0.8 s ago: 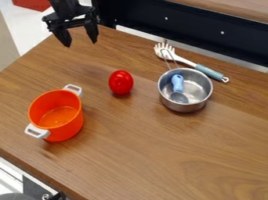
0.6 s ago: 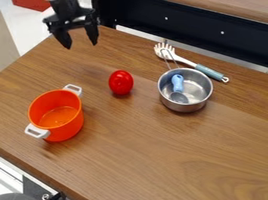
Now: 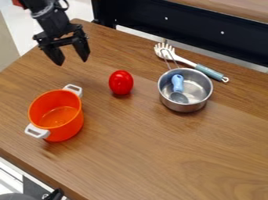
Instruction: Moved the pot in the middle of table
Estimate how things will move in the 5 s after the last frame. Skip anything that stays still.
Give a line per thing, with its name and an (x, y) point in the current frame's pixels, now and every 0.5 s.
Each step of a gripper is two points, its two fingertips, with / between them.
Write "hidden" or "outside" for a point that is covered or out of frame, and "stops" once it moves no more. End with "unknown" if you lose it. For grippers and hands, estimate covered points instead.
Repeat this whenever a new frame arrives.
orange pot with white handles: (56, 114) (56, 114) (56, 114) (56, 114) (62, 111) (70, 108) (79, 110) (92, 120) (105, 129) (120, 137) (130, 142)
black robot gripper: (60, 65)/(85, 61) (42, 78)/(65, 77) (27, 88)/(48, 89) (23, 102)/(43, 106) (32, 105)/(48, 110) (43, 105)/(54, 109) (54, 110)/(62, 113) (66, 120)/(74, 123) (77, 131)/(85, 134) (92, 141)/(98, 143) (100, 146)/(109, 148)

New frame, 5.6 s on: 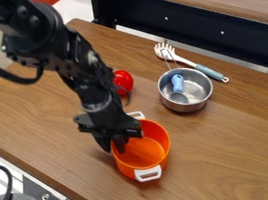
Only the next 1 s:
black robot gripper: (108, 152)/(121, 153) (85, 129)/(115, 131) (68, 108)/(100, 108)

